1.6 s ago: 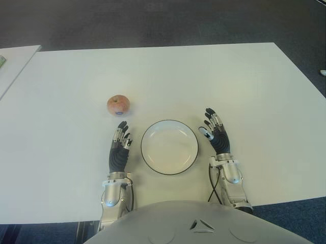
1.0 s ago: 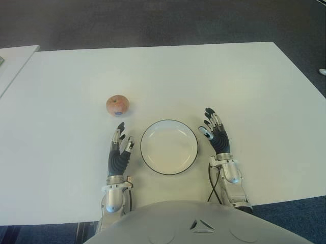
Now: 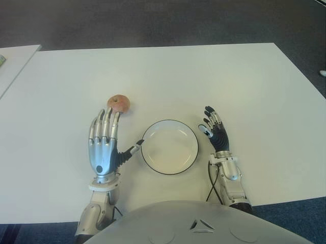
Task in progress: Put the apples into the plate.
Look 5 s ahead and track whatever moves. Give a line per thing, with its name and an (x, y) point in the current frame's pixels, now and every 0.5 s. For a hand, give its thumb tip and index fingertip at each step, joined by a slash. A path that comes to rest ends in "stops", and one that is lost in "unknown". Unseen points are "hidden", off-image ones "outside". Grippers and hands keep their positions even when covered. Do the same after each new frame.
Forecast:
left robot hand: (143, 140)/(120, 112) (140, 128)/(119, 98) (137, 115)/(119, 84) (138, 109)/(122, 80) (138, 108)/(123, 81) (139, 108)/(124, 83) (138, 109)/(124, 85) (138, 110)/(124, 86) (138, 109)/(123, 86) (137, 109)/(123, 86) (134, 108)/(121, 89)
right robot hand: (199, 127)/(207, 107) (200, 124)/(208, 105) (202, 120)/(209, 103) (201, 120)/(208, 102) (200, 121)/(208, 102) (199, 122)/(207, 103) (197, 124)/(205, 103) (198, 125)/(206, 103) (200, 125)/(208, 104) (203, 126)/(210, 104) (206, 127)/(213, 106)

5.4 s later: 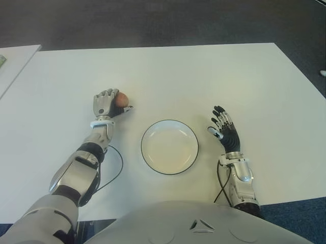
red apple: (118, 101) (117, 101) (118, 101) (122, 102) (130, 104) (131, 98) (140, 104) (165, 121) (171, 129) (178, 136) (176, 137)
left robot hand: (132, 107)/(119, 91) (132, 106)/(118, 91) (133, 106)/(118, 91) (136, 108)/(122, 92) (145, 111)/(131, 94) (147, 107)/(133, 86) (155, 115)/(143, 90) (178, 137)/(172, 107) (183, 145)/(179, 115) (190, 154)/(187, 121) (188, 154)/(185, 122)

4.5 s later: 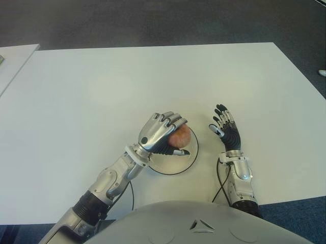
red apple: (178, 136) (176, 137) (175, 138) (173, 138) (172, 138) (170, 138) (169, 139) (169, 140) (169, 142) stops
left robot hand: (190, 154)/(187, 121) (188, 154)/(185, 122) (186, 154)/(183, 124) (185, 154)/(180, 125) (183, 153)/(179, 125) (181, 153)/(177, 125) (180, 154)/(176, 126) (179, 155)/(177, 124) (178, 154)/(179, 120) (176, 152)/(177, 117) (176, 147)/(173, 111)

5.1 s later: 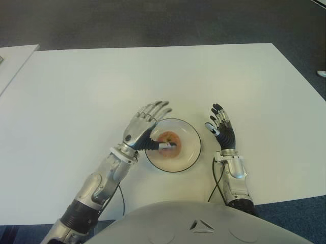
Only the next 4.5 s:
left robot hand: (176, 145)/(172, 110) (154, 131)/(147, 111) (136, 121)/(127, 113) (136, 126)/(127, 118) (137, 129)/(129, 122) (140, 131)/(133, 123) (144, 132)/(136, 123) (143, 129)/(135, 119) (142, 126)/(134, 115) (142, 124)/(134, 114)

